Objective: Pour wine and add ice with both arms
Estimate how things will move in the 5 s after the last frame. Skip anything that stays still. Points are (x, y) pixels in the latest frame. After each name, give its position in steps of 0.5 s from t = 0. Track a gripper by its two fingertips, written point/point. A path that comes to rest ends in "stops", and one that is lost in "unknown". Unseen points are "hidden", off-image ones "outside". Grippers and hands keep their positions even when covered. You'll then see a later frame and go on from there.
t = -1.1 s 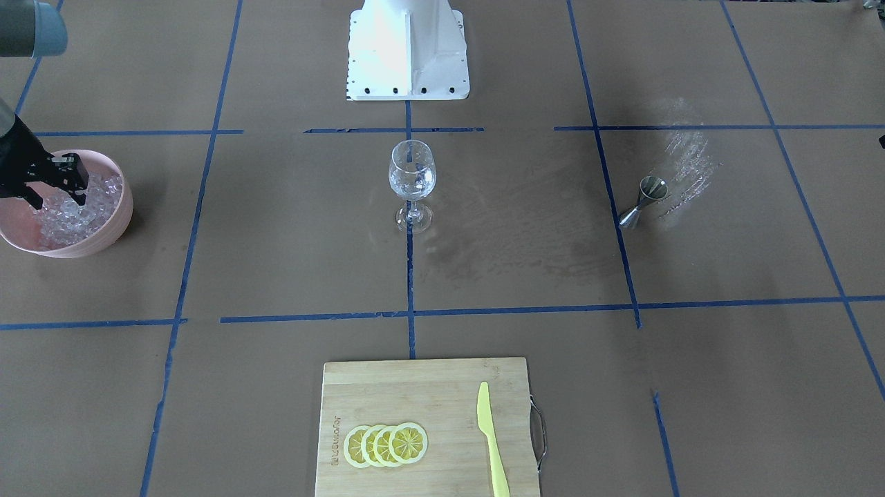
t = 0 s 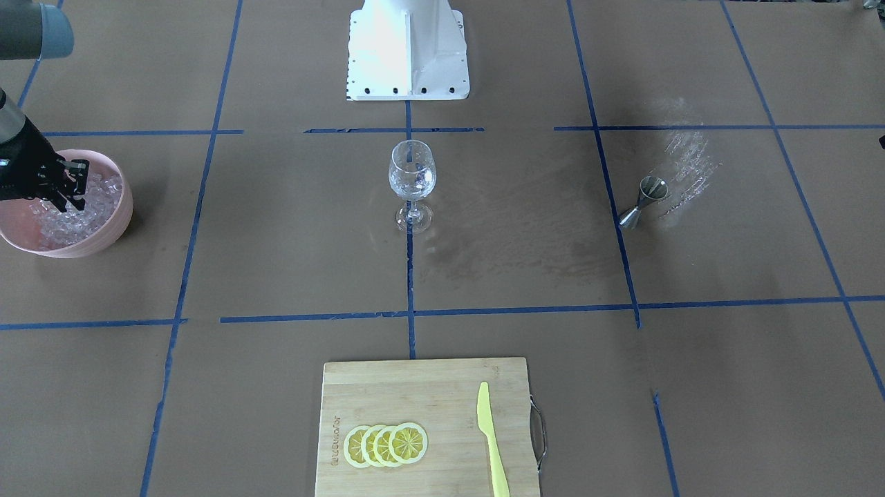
clear ice cube: (72, 207) (103, 197) (134, 188) (229, 173) (350, 157) (392, 156) (402, 162) (412, 168) (413, 173) stops
robot's right gripper: (82, 208)/(69, 209) (83, 193)/(69, 195) (120, 187)/(104, 189) (242, 168)/(226, 170) (364, 153)/(349, 155) (433, 158)/(419, 159) (427, 159)/(413, 160) (426, 156)/(408, 156) (432, 154)/(397, 154) (416, 157)/(356, 159) (293, 186)/(226, 195)

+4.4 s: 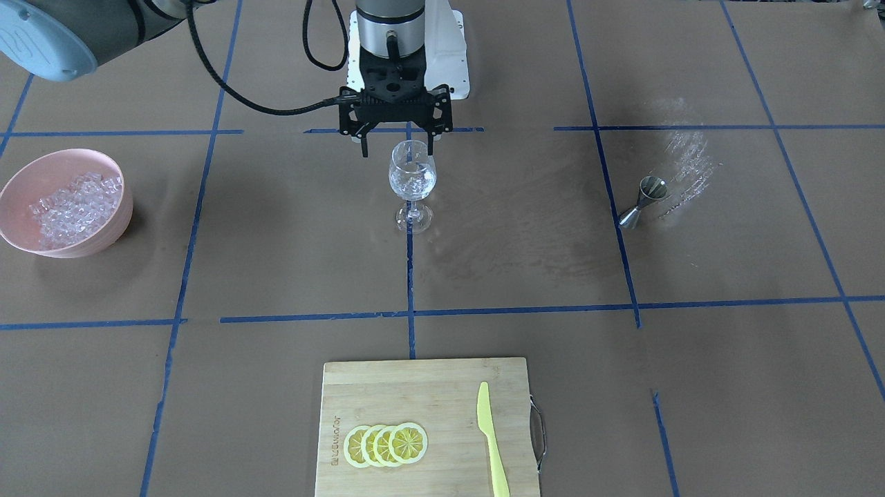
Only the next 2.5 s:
robot's right gripper: (426, 155)/(367, 157) (317, 180)/(251, 187) (134, 219)/(61, 231) outside outside outside

